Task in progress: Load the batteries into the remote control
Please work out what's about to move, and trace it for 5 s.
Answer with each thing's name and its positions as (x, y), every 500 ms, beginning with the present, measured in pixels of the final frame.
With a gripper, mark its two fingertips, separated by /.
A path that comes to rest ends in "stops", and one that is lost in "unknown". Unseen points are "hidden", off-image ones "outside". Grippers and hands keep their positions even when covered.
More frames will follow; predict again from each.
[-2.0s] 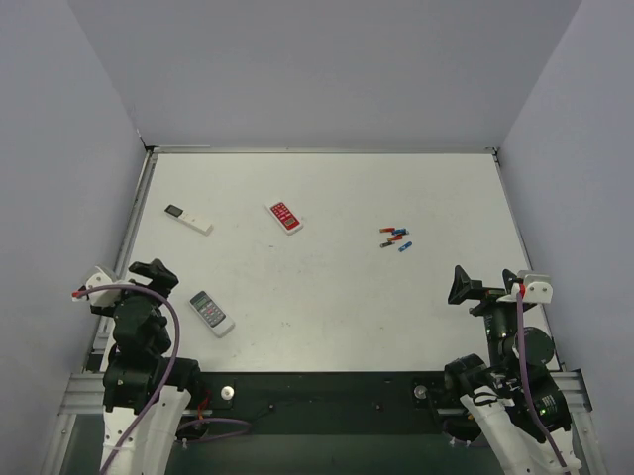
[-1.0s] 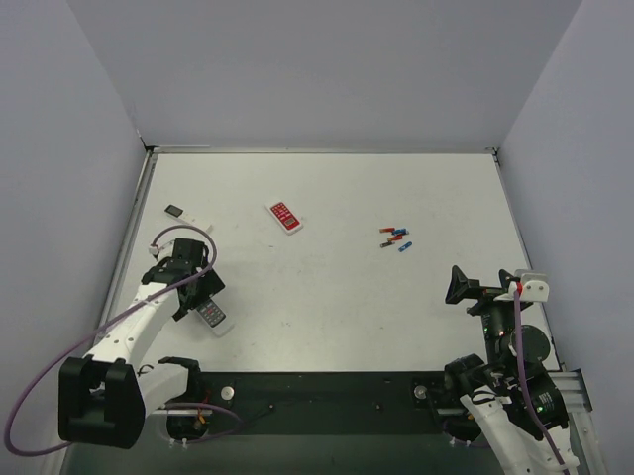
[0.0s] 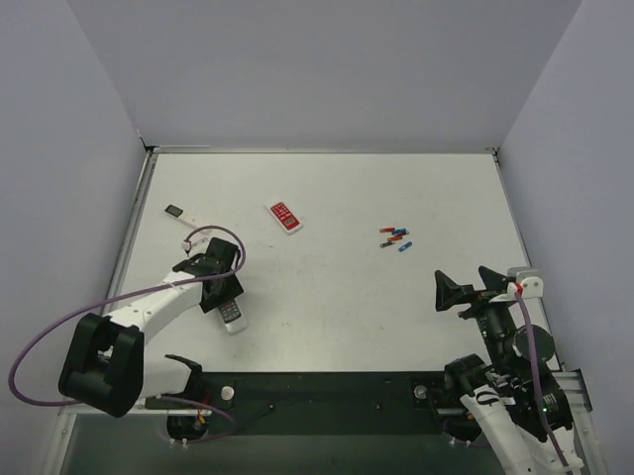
white remote with grey keypad: (229, 310) (257, 287) (284, 267) (296, 262) (312, 268) (313, 274) (306, 275) (294, 276) (286, 275) stops
white battery cover: hidden hidden (300, 287) (305, 285) (322, 290) hidden hidden (312, 292) (307, 289) stops
robot's left gripper: (214, 306)/(234, 295) (255, 263)/(270, 255) (281, 244)/(288, 247) (296, 247)/(298, 255) (283, 250)/(292, 259) (296, 261)/(317, 264) (308, 263)/(313, 263) (283, 264)/(286, 263) (282, 262)/(283, 261) stops
robot's right gripper: (437, 270)/(475, 265) (352, 289)/(368, 273) (302, 310)/(309, 290) (293, 299)/(293, 284) (307, 300)/(312, 286) (317, 302)/(327, 287) (311, 297)/(323, 282) (317, 282)/(337, 266) (308, 276)/(320, 273) (304, 276)/(310, 275) (307, 279)/(309, 278)

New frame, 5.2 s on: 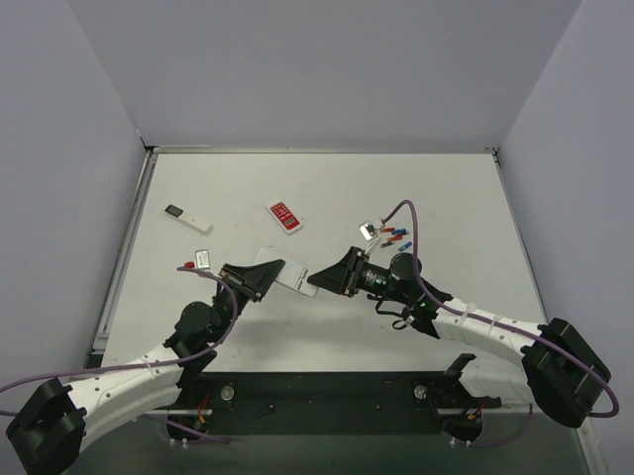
white remote with grey keypad: (286, 272) (278, 271) (263, 272) (260, 273) (265, 278) (275, 287) (283, 294) (283, 294) (283, 291) stops
white battery cover: (310, 287) (319, 293) (325, 303) (328, 301) (333, 296) stops
blue battery: (405, 246) (405, 246) (405, 246) (405, 246) (405, 246) hidden (405, 246) (403, 247) (376, 251) (350, 256) (326, 269)
robot's left gripper: (280, 260)/(280, 259) (275, 263)/(277, 261) (256, 263)/(259, 260) (252, 264)/(254, 262) (258, 268)/(260, 266) (274, 279)/(277, 277) (281, 285)/(284, 283) (280, 283)/(283, 282) (279, 282)/(282, 281) (277, 273)/(279, 271) (281, 280)/(283, 278)
robot's right gripper: (309, 279)/(311, 279) (323, 280)/(323, 280) (324, 296)/(324, 296) (322, 291)/(328, 294) (337, 282)/(362, 288) (395, 259)/(423, 267) (404, 245)/(417, 251) (405, 245)/(410, 248) (409, 248)/(409, 248) (368, 247)/(369, 247) (323, 266)/(324, 266)

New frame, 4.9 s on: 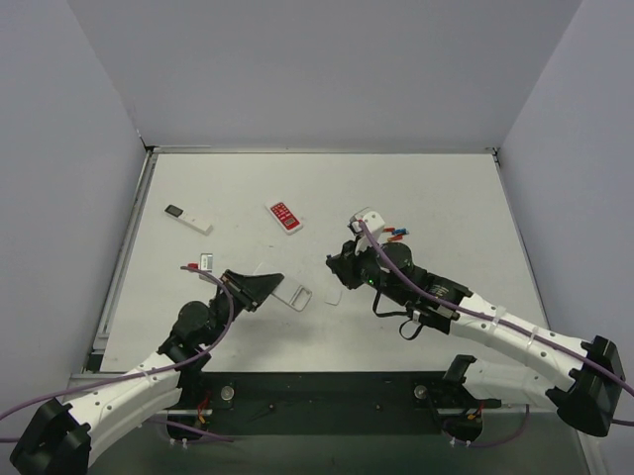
white remote with grey keypad: (283, 287) (298, 291) (307, 300) (307, 300) (306, 301) (305, 302) (305, 301) (304, 299) stops
blue battery: (329, 259) (317, 301) (318, 320) (314, 325) (314, 326) (313, 328) (313, 327) (312, 326) (312, 324) stops
robot's left gripper: (279, 275)/(281, 274) (299, 279)/(301, 277) (311, 289)/(313, 288) (313, 289)/(314, 288) (313, 289)/(314, 289) (312, 290)/(314, 290) (311, 290)/(313, 290) (310, 288)/(312, 287) (309, 285)/(311, 284) (307, 286)/(309, 284) (301, 284)/(302, 282)
robot's right gripper: (329, 260)/(329, 259) (317, 304)/(317, 304) (317, 323)/(317, 322) (312, 327)/(312, 326) (313, 327)/(312, 326) (311, 329)/(311, 329) (310, 329)/(309, 329) (313, 333)/(310, 325) (316, 333)/(310, 320) (319, 327)/(313, 311) (311, 296)/(326, 261)

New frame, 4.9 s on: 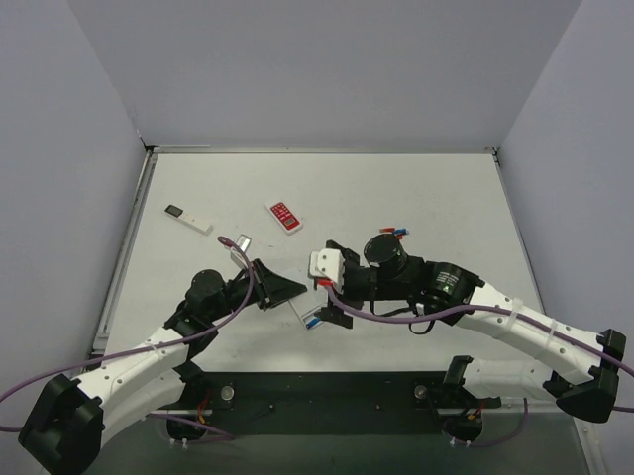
white remote with grey keypad: (302, 299) (297, 293) (294, 290) (293, 290) (292, 289) (291, 288) (290, 288) (288, 287) (287, 288) (286, 287) (282, 292)
blue battery: (313, 323) (310, 315) (308, 311) (308, 311) (307, 310) (306, 308) (306, 306) (304, 303) (302, 306) stops
robot's left gripper: (304, 288)/(305, 286) (294, 279)/(296, 277) (292, 276)/(293, 274) (292, 275)/(293, 273) (291, 275)/(292, 273) (290, 275)/(291, 273) (289, 274)/(290, 272) (287, 274)/(288, 272) (286, 277)/(288, 275) (284, 276)/(286, 274) (278, 281)/(281, 279)
robot's right gripper: (314, 311)/(316, 272) (311, 296)/(334, 276) (305, 305)/(325, 285) (303, 309)/(322, 290) (304, 309)/(320, 292) (303, 309)/(318, 293) (304, 307)/(314, 296) (303, 307)/(312, 296) (301, 309)/(310, 299) (305, 301)/(317, 291) (355, 249)/(388, 245)

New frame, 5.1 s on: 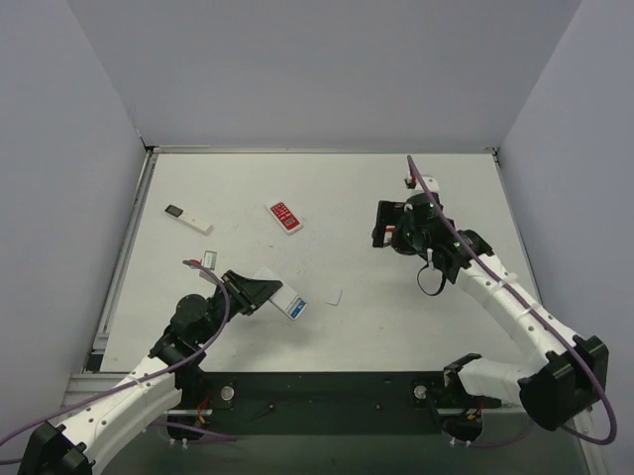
blue battery: hidden (399, 232) (399, 232) (399, 232) (391, 249) (381, 269) (372, 289) (370, 295) stops
robot's left gripper: (278, 283)/(280, 281) (278, 284)/(280, 282) (277, 283)/(280, 282) (277, 283)/(280, 282) (277, 283)/(280, 282) (275, 283)/(278, 281) (266, 283)/(269, 282) stops
robot's right gripper: (373, 235)/(406, 236) (387, 224)/(412, 221) (389, 230)/(408, 226) (391, 231)/(405, 228) (392, 232)/(401, 229) (384, 222)/(394, 219) (364, 288)/(375, 286) (356, 299)/(375, 296) (354, 298)/(378, 284) (369, 301)/(374, 290) (364, 304)/(365, 295)

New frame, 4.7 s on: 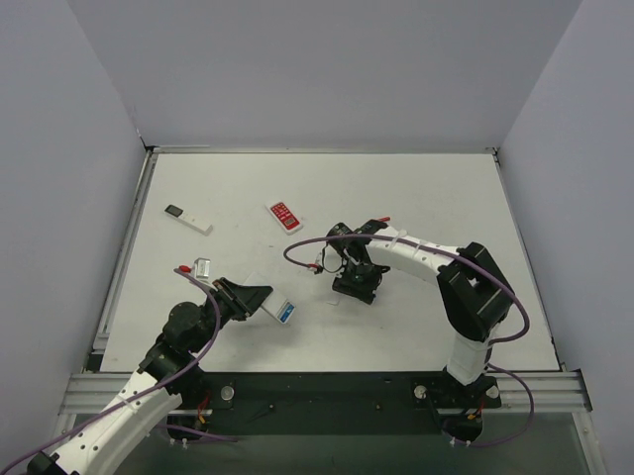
white remote with grey keypad: (269, 298) (269, 298) (269, 298) (269, 287) (267, 282) (263, 278) stops
blue battery: (286, 313) (286, 313) (286, 313) (290, 300) (289, 293) (285, 291) stops
blue battery: (369, 297) (369, 299) (354, 290) (317, 284) (293, 273) (284, 279) (280, 282) stops
robot's left gripper: (267, 288)/(270, 287) (266, 288)/(270, 287) (267, 287)/(270, 286) (266, 279)/(267, 277) (264, 272)/(265, 270) (260, 267)/(259, 265) stops
robot's right gripper: (367, 302)/(370, 290) (363, 301)/(364, 298) (348, 289)/(349, 289) (315, 270)/(316, 269) (289, 268)/(289, 267) (281, 280)/(281, 279) (278, 280)/(279, 280) (276, 285)/(281, 281) (278, 282)/(286, 274) (282, 274)/(291, 262) (286, 279)/(290, 271)

